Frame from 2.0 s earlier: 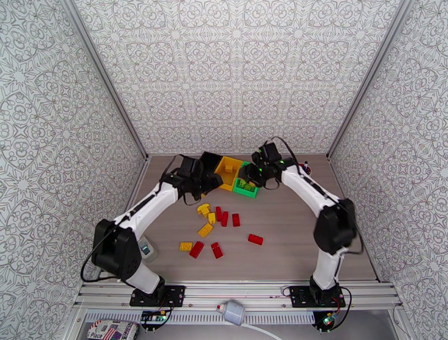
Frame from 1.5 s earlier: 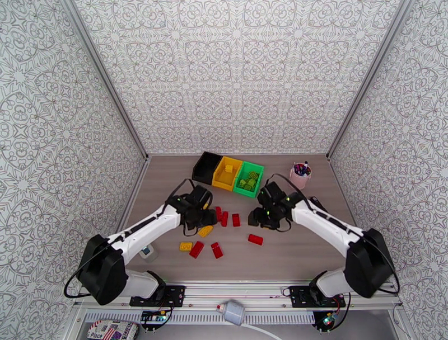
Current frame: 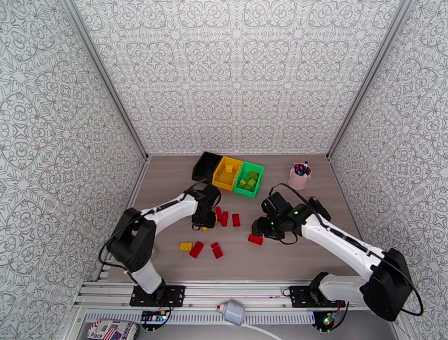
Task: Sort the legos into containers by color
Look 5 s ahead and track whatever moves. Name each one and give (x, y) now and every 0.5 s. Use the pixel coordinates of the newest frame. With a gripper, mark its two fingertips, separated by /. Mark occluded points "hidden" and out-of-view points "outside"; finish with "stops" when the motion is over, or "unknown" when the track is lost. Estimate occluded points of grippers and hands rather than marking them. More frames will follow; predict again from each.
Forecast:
long yellow lego brick: (206, 226) (215, 204) (225, 183) (228, 173) (225, 178) stops
wide yellow lego brick: (186, 246) (186, 246) (186, 246) (186, 246) (186, 246) (186, 246) (186, 246) (187, 246) (189, 242) (189, 244) (195, 234)
left gripper: (199, 227)/(212, 227) (210, 206)/(220, 202) (217, 184)/(226, 177) (220, 173)/(231, 163) (211, 188)/(224, 180) (191, 222)/(206, 213) (181, 246)/(196, 231) (181, 254)/(195, 234) (184, 248)/(197, 230) (182, 251)/(198, 240) (190, 238)/(201, 231)
right gripper: (254, 234)/(268, 237) (234, 213)/(246, 217) (237, 195)/(248, 201) (244, 187)/(256, 195) (246, 198)/(258, 205) (239, 212)/(252, 217) (233, 221)/(247, 224) (231, 224)/(247, 226) (230, 224)/(246, 227) (230, 223)/(245, 226) (230, 219)/(245, 222)

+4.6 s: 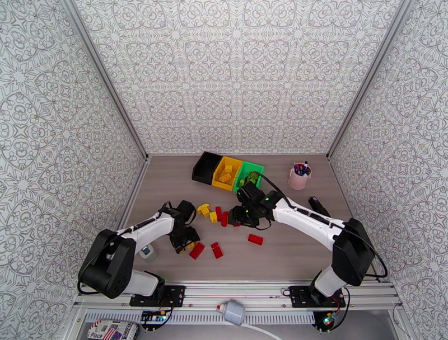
wide yellow lego brick: (189, 244) (197, 229) (213, 203) (229, 177) (232, 174) (232, 174) (233, 174) (233, 174) (233, 174) (233, 174) hidden
yellow lego brick: (205, 211) (205, 211) (205, 211) (205, 211) (205, 211) (205, 211) (205, 211) (205, 211) (204, 213) (206, 207) (213, 191)
left gripper: (181, 252)/(198, 242) (193, 233)/(204, 226) (209, 206)/(218, 199) (223, 178)/(231, 168) (221, 171)/(231, 158) (208, 193)/(221, 183) (194, 215)/(211, 207) (196, 216)/(213, 210) (198, 215)/(212, 210) (201, 210)/(211, 203) (207, 195)/(215, 187)
right gripper: (230, 223)/(245, 226) (230, 216)/(245, 221) (233, 203)/(247, 210) (242, 188)/(254, 197) (246, 190)/(258, 200) (245, 204)/(258, 212) (244, 218)/(258, 225) (245, 219)/(259, 226) (244, 220)/(258, 227) (238, 213)/(251, 221) (231, 197)/(243, 205)

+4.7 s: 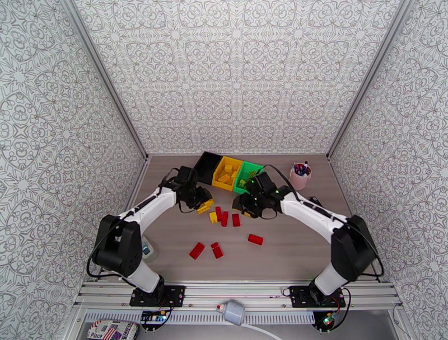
yellow lego brick: (208, 203) (216, 183) (225, 172) stops
rounded yellow lego brick: (203, 208) (203, 208) (203, 208) (203, 208) (203, 208) (203, 208) (203, 208) (203, 208) (203, 208) (208, 197) (222, 175)
left gripper: (202, 206)/(211, 199) (210, 188)/(217, 179) (216, 173)/(222, 161) (213, 172)/(222, 157) (192, 196)/(210, 183) (189, 211)/(211, 201) (192, 213)/(212, 205) (194, 213)/(212, 205) (197, 212)/(213, 205) (202, 201)/(216, 192) (212, 181)/(224, 169)
right gripper: (234, 208)/(247, 216) (229, 189)/(240, 197) (233, 179)/(244, 188) (239, 183)/(251, 191) (237, 195)/(250, 202) (236, 204)/(250, 210) (236, 205)/(250, 212) (236, 205)/(250, 212) (236, 205)/(250, 212) (239, 198)/(252, 205) (246, 188)/(259, 196)

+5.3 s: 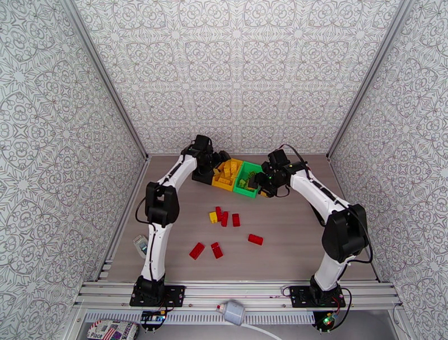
square yellow lego brick: (214, 217) (214, 217) (214, 217) hidden hidden (213, 218) (215, 209) (221, 180) (228, 167) stops
left gripper: (218, 174)/(230, 159) (206, 189)/(221, 178) (200, 219)/(218, 213) (200, 233)/(221, 228) (202, 227)/(220, 222) (205, 218)/(219, 214) (208, 210)/(220, 205) (215, 183)/(222, 175) (216, 172)/(225, 160) (201, 204)/(219, 195) (198, 225)/(215, 218)
right gripper: (250, 187)/(263, 195) (247, 195)/(261, 202) (244, 211)/(258, 217) (242, 227)/(257, 233) (241, 233)/(257, 238) (240, 231)/(255, 236) (234, 218)/(248, 222) (232, 187)/(244, 196) (241, 183)/(253, 192) (242, 207)/(257, 214) (243, 223)/(258, 229)

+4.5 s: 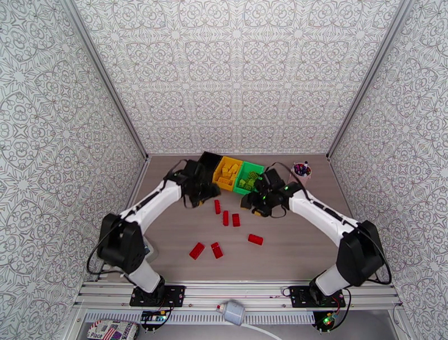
red lego brick: (197, 250) (198, 251) (199, 252) (199, 253) (201, 242) (207, 218) (212, 192) (211, 171) (209, 165) stops
left gripper: (201, 204)/(219, 195) (198, 225)/(215, 218) (194, 245)/(211, 241) (192, 257)/(207, 255) (195, 247)/(207, 244) (202, 222)/(213, 217) (207, 197)/(217, 189) (206, 176)/(215, 166) (200, 175)/(211, 163) (200, 204)/(217, 194) (205, 235)/(226, 229)
right gripper: (242, 207)/(257, 214) (243, 223)/(258, 229) (244, 238)/(260, 243) (243, 248)/(259, 251) (239, 236)/(255, 239) (237, 213)/(253, 216) (239, 198)/(256, 202) (241, 188)/(256, 194) (241, 188)/(257, 194) (244, 206)/(262, 211) (251, 226)/(269, 230)

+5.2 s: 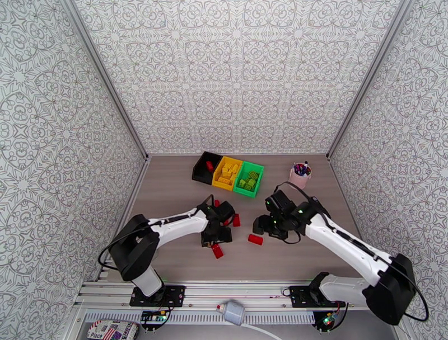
red lego brick: (217, 250) (216, 251) (215, 253) (216, 234) (212, 202) (209, 169) (207, 170) hidden (206, 171) stops
left gripper: (207, 246)/(230, 241) (208, 250)/(226, 246) (208, 254)/(222, 251) (211, 238)/(220, 230) (206, 207)/(214, 197) (201, 175)/(208, 163) (198, 174)/(208, 160) (206, 198)/(222, 190) (213, 217)/(229, 212) (217, 223)/(232, 219) (219, 222)/(232, 219)
right gripper: (255, 233)/(273, 237) (253, 235)/(271, 239) (251, 236)/(270, 241) (236, 230)/(251, 237) (233, 207)/(245, 215) (231, 183)/(240, 192) (238, 184)/(250, 194) (252, 209)/(267, 218) (258, 228)/(275, 236) (260, 234)/(277, 243) (258, 234)/(275, 242)

